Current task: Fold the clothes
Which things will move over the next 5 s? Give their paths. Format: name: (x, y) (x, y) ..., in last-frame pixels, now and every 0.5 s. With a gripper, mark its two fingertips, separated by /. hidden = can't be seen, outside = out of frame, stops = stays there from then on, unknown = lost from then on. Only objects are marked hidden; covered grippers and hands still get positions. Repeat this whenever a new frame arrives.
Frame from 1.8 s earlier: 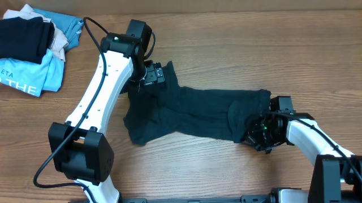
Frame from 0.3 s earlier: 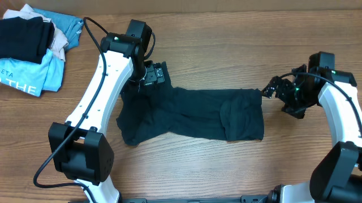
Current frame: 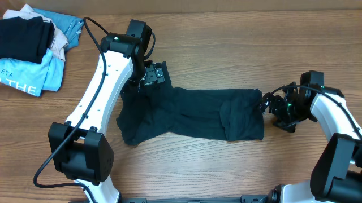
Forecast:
black T-shirt with white lettering: (183, 110) (195, 110) (207, 109) (206, 109) (201, 108) stops
robot's left gripper: (129, 90)/(157, 82) (129, 90)/(157, 82) (129, 90)/(157, 82) (130, 88)/(157, 80) (129, 88)/(157, 81) (129, 89)/(157, 81) (129, 90)/(157, 83) (129, 90)/(157, 82) (131, 90)/(159, 83) (131, 91)/(159, 84) (150, 103)/(174, 99)
robot's right gripper: (254, 110)/(273, 123) (241, 119)/(250, 125) (278, 117)/(279, 118) (251, 113)/(252, 113) (225, 110)/(243, 113) (232, 114)/(232, 114) (243, 132)/(243, 132) (227, 94)/(231, 96) (232, 91)/(247, 97) (228, 123)/(238, 128) (227, 94)/(251, 104)

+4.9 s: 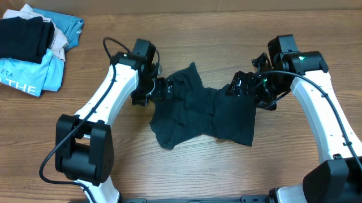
black T-shirt with white lettering: (201, 109) (201, 109) (204, 109) (193, 108) (160, 104) (162, 103) (180, 104) (188, 101) (193, 98) stops
robot's left gripper: (148, 101)/(173, 97) (145, 112)/(166, 107) (167, 109)/(185, 104) (183, 107)/(187, 107) (139, 105)/(140, 105) (144, 92)/(145, 92) (179, 95)/(180, 95) (197, 104)/(201, 104) (208, 104)/(226, 106) (213, 93)/(244, 100) (102, 47)/(133, 32)
robot's right gripper: (227, 94)/(251, 104) (226, 94)/(250, 103) (221, 85)/(244, 93) (219, 100)/(241, 109) (222, 101)/(245, 111) (223, 98)/(245, 108) (223, 106)/(245, 115) (223, 104)/(245, 114) (260, 99)/(279, 116) (268, 95)/(283, 114) (208, 115)/(208, 115)

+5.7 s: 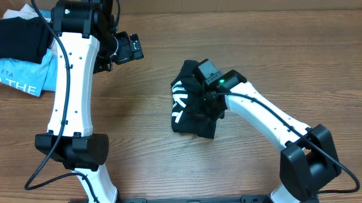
black T-shirt with white lettering: (195, 99) (195, 99) (197, 100) (205, 101) (212, 104) (212, 104) (212, 104) (212, 104) (211, 105) (210, 105) (209, 105)
robot's left gripper: (109, 69)/(139, 58) (109, 69)/(139, 58) (108, 70)/(139, 59) (108, 70)/(139, 59) (108, 69)/(139, 59) (113, 69)/(143, 60) (113, 69)/(143, 60) (140, 85)/(166, 81) (208, 108)/(208, 108) (199, 117)/(199, 117) (177, 111)/(177, 111)
robot's right gripper: (198, 116)/(198, 116) (220, 106)/(226, 108) (209, 99)/(221, 102) (232, 108)/(248, 112) (228, 98)/(253, 106) (211, 88)/(215, 89) (251, 85)/(257, 88) (237, 94)/(240, 96) (227, 100)/(228, 101) (225, 99)/(227, 100) (226, 106)/(228, 107)

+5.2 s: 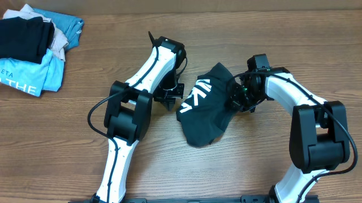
black T-shirt with white lettering: (208, 105) (210, 105) (210, 105) (210, 105) (214, 111) (215, 115) (215, 117) (207, 105) (155, 61) (69, 41) (25, 39)
robot's left gripper: (170, 110)/(170, 110) (167, 99)/(191, 100) (184, 89)/(206, 90) (195, 97)/(216, 100) (192, 104)/(214, 105) (184, 114)/(208, 110) (187, 106)/(210, 103) (209, 102)/(210, 102) (142, 56)/(143, 56) (49, 19)/(49, 18) outside
robot's right gripper: (226, 106)/(228, 107) (231, 91)/(245, 98) (234, 97)/(251, 105) (234, 99)/(251, 107) (233, 99)/(250, 107) (232, 97)/(249, 105) (232, 98)/(250, 106) (232, 98)/(250, 106) (233, 100)/(250, 108) (233, 102)/(250, 110) (233, 104)/(251, 113)

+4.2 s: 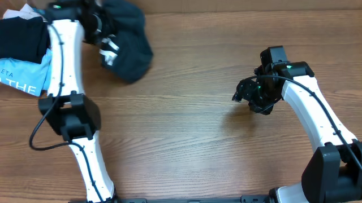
black T-shirt with white lettering: (126, 41) (32, 41) (29, 36) (32, 34) (32, 35) (32, 37) (33, 37) (33, 37) (31, 38) stops
robot's left gripper: (113, 32)/(114, 32) (8, 33)/(8, 32) outside (3, 36)/(3, 34) (11, 64)/(14, 39) outside (29, 45)/(29, 45) (4, 21)/(4, 21) (4, 44)/(7, 41) outside (62, 136)/(133, 168)
robot's right gripper: (233, 101)/(250, 109) (233, 103)/(251, 111) (234, 106)/(251, 115) (235, 110)/(252, 119) (234, 111)/(252, 120) (233, 110)/(251, 118) (233, 111)/(251, 119) (232, 111)/(250, 120) (232, 112)/(250, 120) (243, 109)/(262, 117) (274, 150)/(295, 154)

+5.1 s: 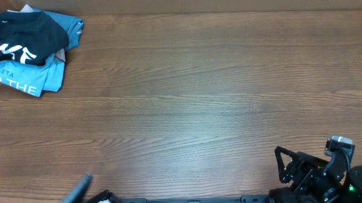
robot's left gripper: (79, 164)/(151, 199) (115, 148)/(153, 174) (58, 143)/(93, 129) (37, 158)/(71, 133) (37, 158)/(71, 133) (37, 158)/(71, 132) (37, 158)/(71, 132) (37, 158)/(71, 132) (37, 158)/(71, 132) (43, 139)/(79, 120) (113, 106)/(143, 114)
robot's right gripper: (276, 150)/(296, 154) (293, 156)/(313, 158) (298, 144)/(324, 149) (294, 144)/(323, 158) (297, 138)/(326, 151) (274, 104)/(301, 107) (268, 109)/(294, 111) (271, 110)/(297, 116) (266, 112)/(297, 114) stops

